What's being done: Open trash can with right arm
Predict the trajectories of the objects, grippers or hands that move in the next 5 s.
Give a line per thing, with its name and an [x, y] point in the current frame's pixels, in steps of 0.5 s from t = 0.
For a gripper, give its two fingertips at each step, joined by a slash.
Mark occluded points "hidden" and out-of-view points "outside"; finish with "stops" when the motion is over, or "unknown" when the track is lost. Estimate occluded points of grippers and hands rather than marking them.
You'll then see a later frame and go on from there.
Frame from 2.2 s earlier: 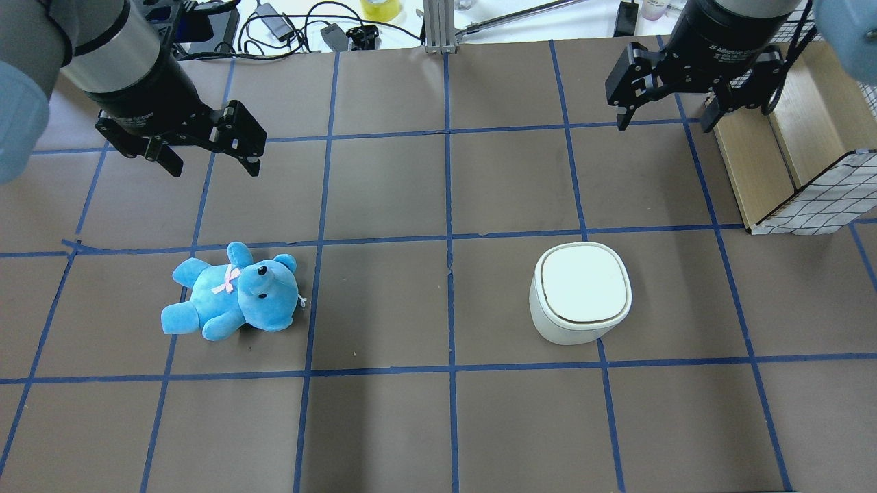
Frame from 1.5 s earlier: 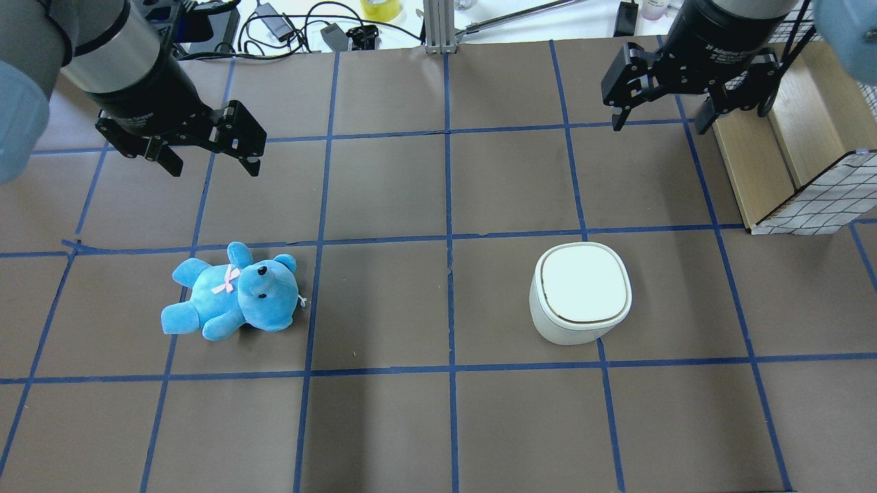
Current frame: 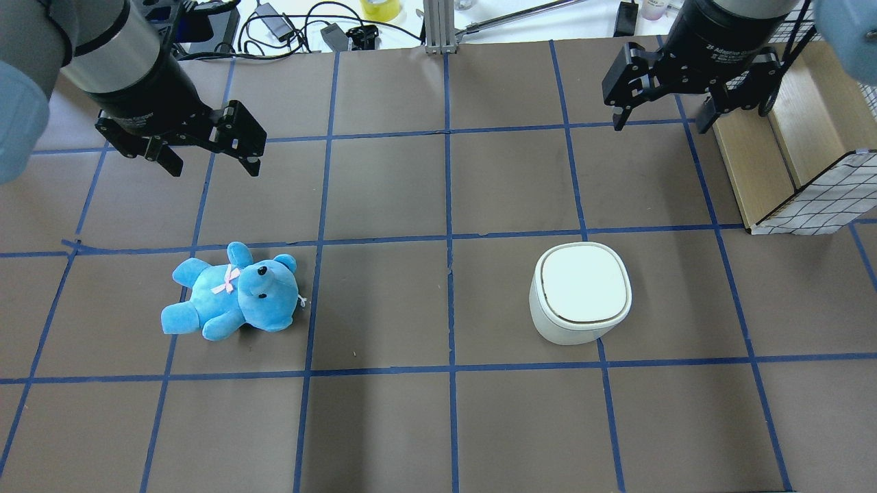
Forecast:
robot's right gripper: [620, 124]/[697, 127] [611, 122]/[688, 130] [568, 142]/[637, 151] [562, 187]/[583, 189] [576, 225]/[576, 225] [599, 241]/[599, 241] [621, 262]/[621, 262] [609, 285]/[609, 285] [604, 276]/[604, 276] [600, 281]/[600, 281] [598, 291]/[598, 291]

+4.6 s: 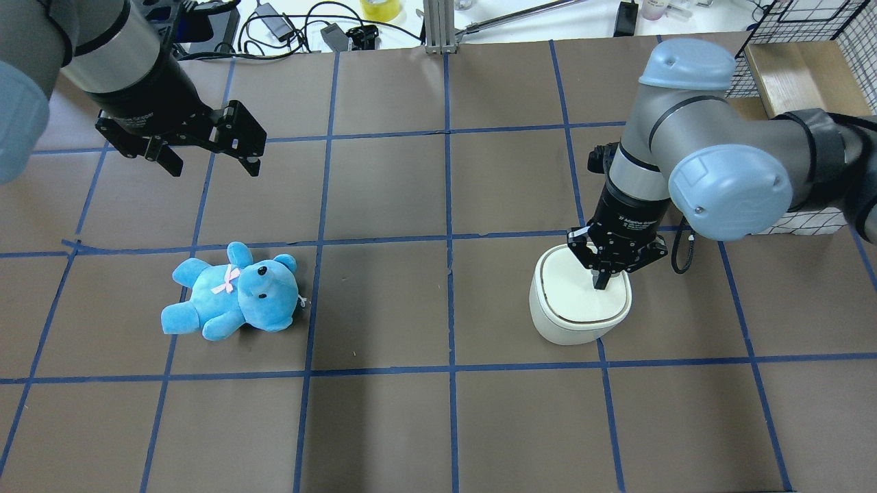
robot's right gripper: [599, 283]/[599, 283] [598, 292]/[598, 292] [601, 280]/[601, 280] [606, 253]/[606, 253] [624, 202]/[624, 202] [630, 136]/[654, 137] [609, 100]/[682, 100] [616, 99]/[691, 96] [621, 111]/[697, 108] [625, 126]/[701, 122] [630, 141]/[707, 137]

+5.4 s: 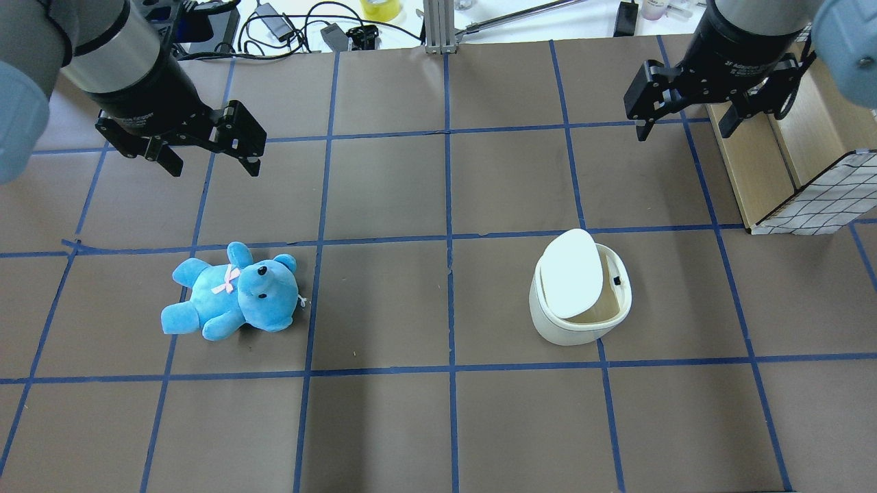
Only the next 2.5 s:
robot's right gripper: [643, 134]/[720, 132] [636, 127]/[713, 126] [614, 133]/[688, 132] [605, 136]/[679, 135] [610, 137]/[684, 135] [613, 137]/[688, 135]

